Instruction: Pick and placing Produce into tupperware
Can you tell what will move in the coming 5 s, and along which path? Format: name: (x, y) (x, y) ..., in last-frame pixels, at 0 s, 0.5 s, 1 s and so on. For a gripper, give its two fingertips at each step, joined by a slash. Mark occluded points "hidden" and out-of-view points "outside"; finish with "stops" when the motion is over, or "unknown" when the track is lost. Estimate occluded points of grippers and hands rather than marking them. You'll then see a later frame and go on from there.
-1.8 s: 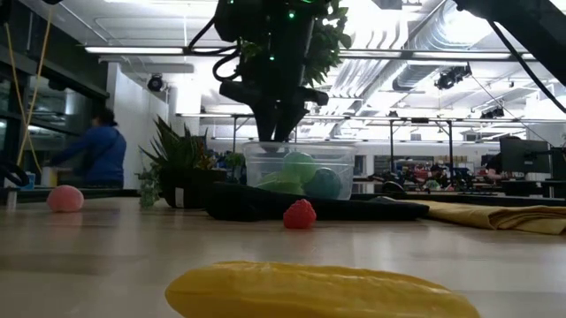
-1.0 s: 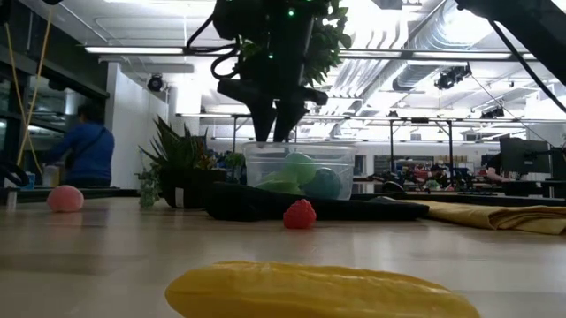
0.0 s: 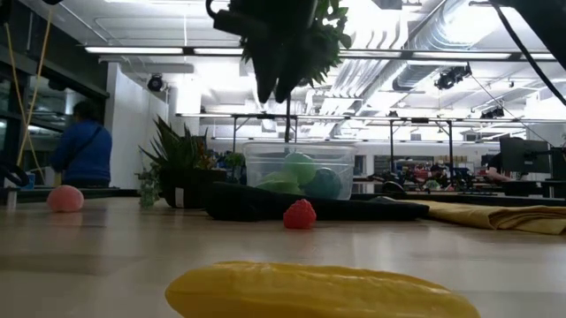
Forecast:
robot's right gripper: (263, 104)/(278, 104) (306, 93)/(319, 91) (327, 29)/(342, 35) (426, 8)/(438, 17) outside outside outside outside outside outside outside

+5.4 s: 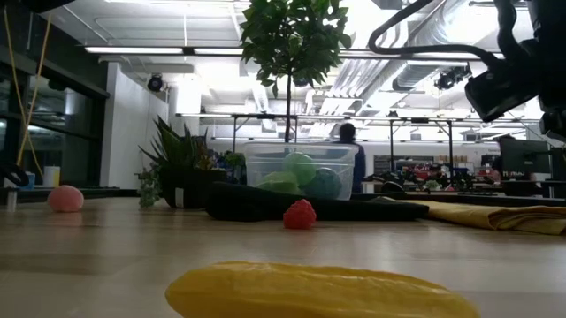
robot's right gripper: outside outside outside outside outside outside outside outside (523, 66)/(518, 103) outside outside/(268, 16)

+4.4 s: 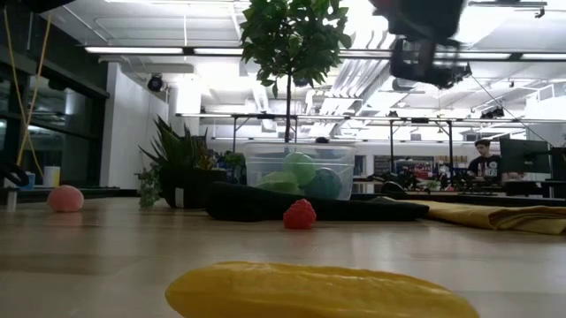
small red strawberry: hidden hidden (279, 45) (290, 63) (296, 93) (288, 120) (268, 130) (260, 133) (266, 145) (268, 159) hidden
robot's right gripper: outside/(371, 8) outside/(273, 9) (265, 29)/(272, 46) (280, 65)/(290, 75) (287, 92)/(298, 99) (277, 121)/(287, 127) (252, 128)/(263, 134) (253, 136)/(264, 141) (259, 148)/(270, 152) stops

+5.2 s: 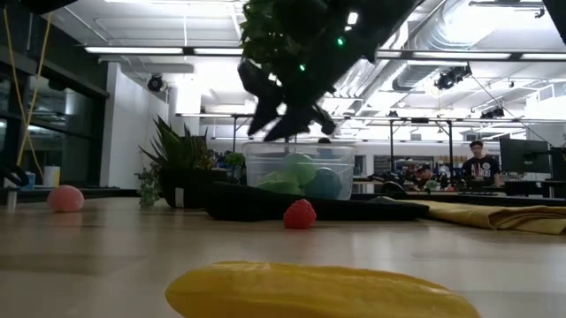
robot's right gripper: (248, 137)/(262, 143) (206, 72)/(220, 84) (192, 22)/(205, 44) (238, 3)/(248, 41) (282, 67)/(288, 92) (281, 128)/(286, 138) (276, 140)/(280, 148) (282, 172)/(286, 176) (297, 204)/(300, 204) (301, 219)/(304, 217) (296, 227)/(300, 224)

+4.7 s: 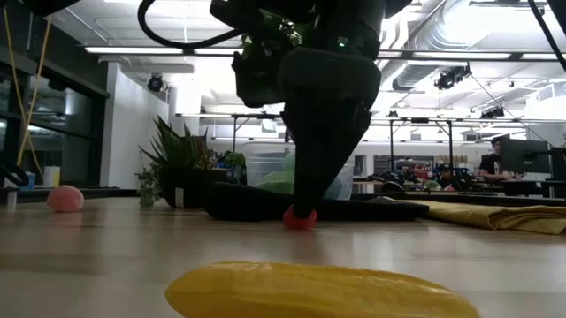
red raspberry: (300, 216) (298, 216) (295, 216) (291, 170) (322, 103) (336, 92) (309, 86) (279, 87) (278, 109) (278, 130) (278, 147)
robot's right gripper: (298, 218)/(302, 216) (296, 227)/(301, 225) (295, 226)/(298, 224) (289, 176)/(293, 177) (318, 113)/(323, 114) (332, 100)/(338, 100) (304, 91)/(312, 93) (269, 94)/(277, 97) (268, 113)/(275, 115) (268, 143)/(275, 144) (273, 150)/(280, 150)

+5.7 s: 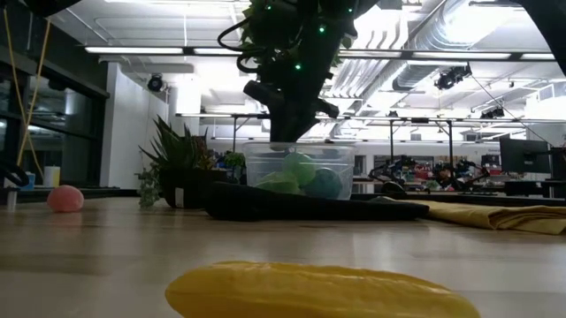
robot's left gripper: outside outside outside outside (10, 40)/outside (43, 76)/(14, 64) (82, 102)/(66, 91) (84, 116)/(72, 105) (50, 153)/(61, 146) (47, 162)/(65, 157) (65, 155)/(82, 147)
robot's right gripper: (274, 151)/(281, 151) (272, 151)/(282, 151) (266, 148)/(277, 148) (240, 76)/(251, 84) outside outside outside outside outside outside outside

